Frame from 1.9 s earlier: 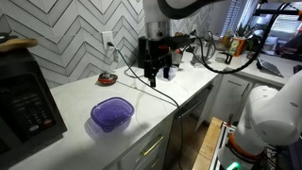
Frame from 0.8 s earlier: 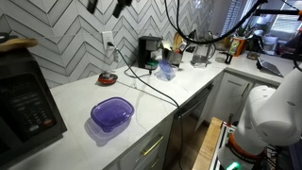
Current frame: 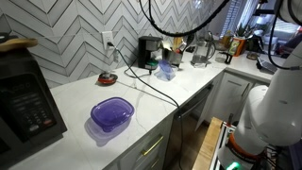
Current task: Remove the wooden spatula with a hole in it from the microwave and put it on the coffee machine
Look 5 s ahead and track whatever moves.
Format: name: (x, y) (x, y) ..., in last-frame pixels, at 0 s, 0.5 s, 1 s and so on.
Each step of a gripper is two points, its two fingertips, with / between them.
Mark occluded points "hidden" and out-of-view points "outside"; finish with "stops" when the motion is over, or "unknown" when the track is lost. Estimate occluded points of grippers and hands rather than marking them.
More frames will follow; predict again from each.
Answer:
gripper: outside (55, 11)/(19, 8) (15, 12)/outside (25, 23)/outside (17, 30)/outside (2, 29)/outside outside outside outside outside outside

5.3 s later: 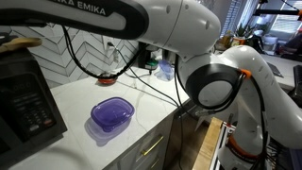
gripper: outside outside outside outside outside outside outside outside outside outside (173, 1)/(170, 0)

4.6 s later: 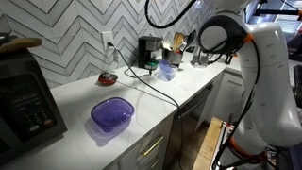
wooden spatula with a hole: hidden hidden (161, 11) (151, 26) (150, 27) (150, 31) (152, 35) (153, 38) stops
gripper: outside (172, 1)/(169, 0) (166, 13)/(164, 12) (161, 30)/(158, 29) (148, 25)/(146, 24) (152, 28)/(150, 27) (154, 35)/(152, 34) (156, 38)/(154, 36) (153, 37)/(151, 36) stops

